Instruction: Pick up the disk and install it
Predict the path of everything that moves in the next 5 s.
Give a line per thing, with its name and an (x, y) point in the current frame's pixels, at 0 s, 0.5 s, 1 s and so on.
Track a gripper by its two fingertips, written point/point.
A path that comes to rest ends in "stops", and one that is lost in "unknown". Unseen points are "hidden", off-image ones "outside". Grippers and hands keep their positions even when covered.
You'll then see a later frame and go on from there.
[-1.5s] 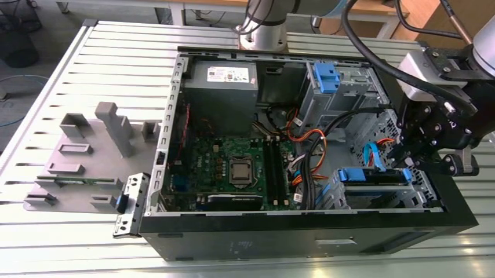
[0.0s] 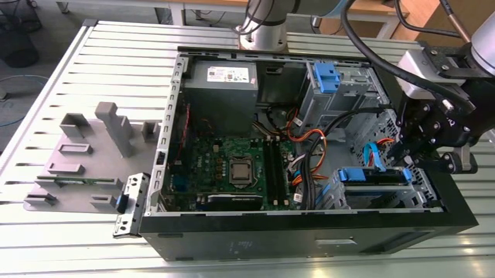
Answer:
gripper: (398, 153)/(401, 161) (397, 153)/(401, 161) (397, 151)/(400, 159) (396, 150)/(399, 158) (396, 149)/(399, 157) (395, 149)/(399, 157) (395, 148)/(398, 156) (394, 146)/(397, 154) stops

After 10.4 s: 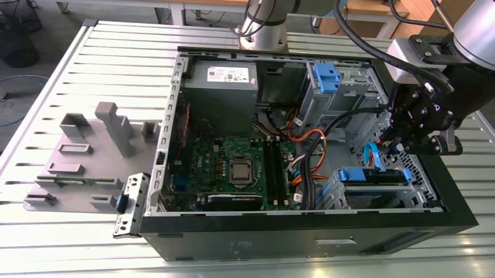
gripper: (389, 138)/(394, 150) (389, 138)/(394, 150) (391, 138)/(396, 150) (391, 137)/(396, 148) (394, 136)/(398, 147) (397, 136)/(402, 147) (401, 136)/(406, 147) stops

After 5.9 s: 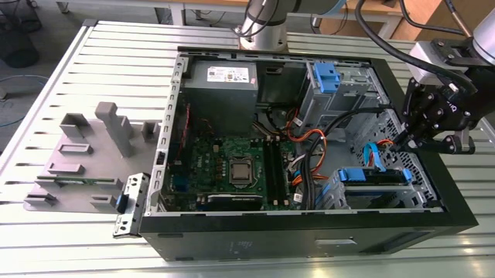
gripper: (403, 143)/(404, 146) (402, 143)/(403, 146) (398, 143)/(400, 147) (398, 146)/(400, 150) (399, 148)/(400, 152) (398, 148)/(400, 152) (398, 148)/(400, 152) (398, 149)/(400, 153) (399, 152)/(401, 156) (400, 155)/(402, 158) (401, 158)/(403, 162)

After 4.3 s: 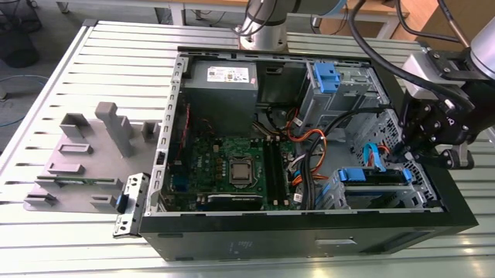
gripper: (400, 153)/(401, 157) (401, 156)/(403, 160) (402, 160)/(404, 163) (403, 163)/(405, 167) (404, 165)/(405, 169) (403, 166)/(405, 170) (403, 167)/(404, 171) (402, 166)/(405, 171) (401, 163)/(406, 175) stops

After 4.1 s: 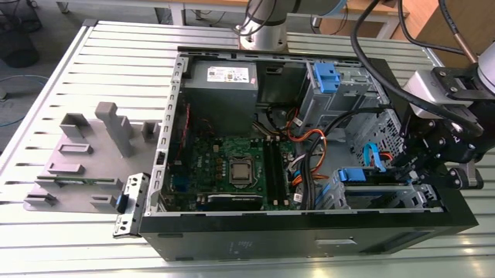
gripper: (401, 163)/(406, 175) (401, 163)/(406, 175) (399, 162)/(404, 174) (398, 160)/(403, 172) (396, 158)/(401, 170) (395, 158)/(400, 169) (396, 159)/(400, 168) stops

